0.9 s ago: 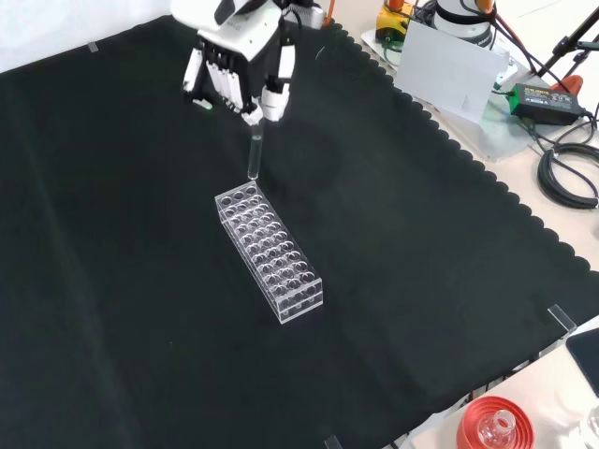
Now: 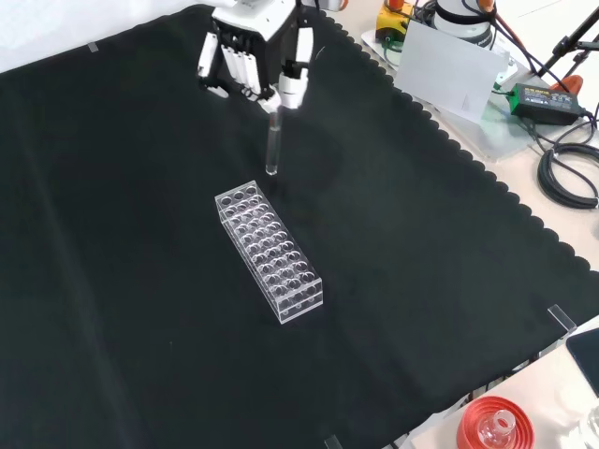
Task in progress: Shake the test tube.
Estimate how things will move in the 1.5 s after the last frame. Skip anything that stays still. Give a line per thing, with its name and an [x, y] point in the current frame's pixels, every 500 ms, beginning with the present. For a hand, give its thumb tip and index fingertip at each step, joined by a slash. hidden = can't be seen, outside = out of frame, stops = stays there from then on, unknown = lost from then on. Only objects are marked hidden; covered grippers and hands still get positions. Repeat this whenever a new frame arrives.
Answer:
clear glass test tube: [274, 138] [292, 151] [266, 126] [263, 122]
white five-fingered robot hand: [282, 99]/[273, 107] [300, 111]/[292, 118] [273, 91]/[265, 97] [270, 87]/[262, 93]

